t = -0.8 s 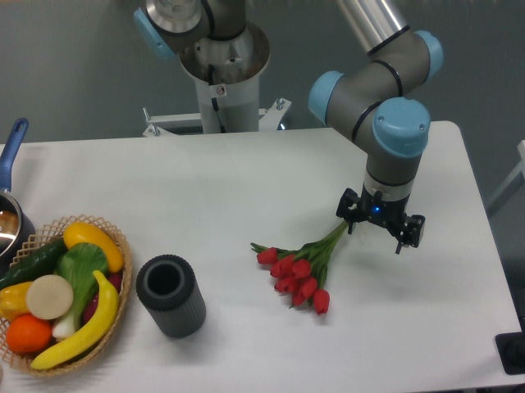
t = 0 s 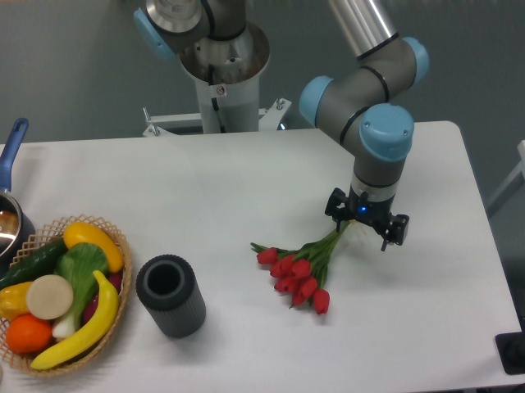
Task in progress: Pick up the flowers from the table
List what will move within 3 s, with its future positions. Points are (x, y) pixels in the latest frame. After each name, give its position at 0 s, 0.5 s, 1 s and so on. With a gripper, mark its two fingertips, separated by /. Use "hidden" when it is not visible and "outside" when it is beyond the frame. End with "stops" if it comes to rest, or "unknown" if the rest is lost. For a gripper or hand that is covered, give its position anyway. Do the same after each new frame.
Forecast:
bunch of red tulips: (310, 257) (310, 257) (309, 256) (310, 258) (320, 263) (345, 264) (377, 259)
gripper: (381, 245)/(340, 227) (365, 249)/(326, 230) (338, 246)/(303, 226) (331, 245)/(318, 238) (338, 249)/(338, 249) (364, 248)/(364, 248) (394, 239)/(393, 239)

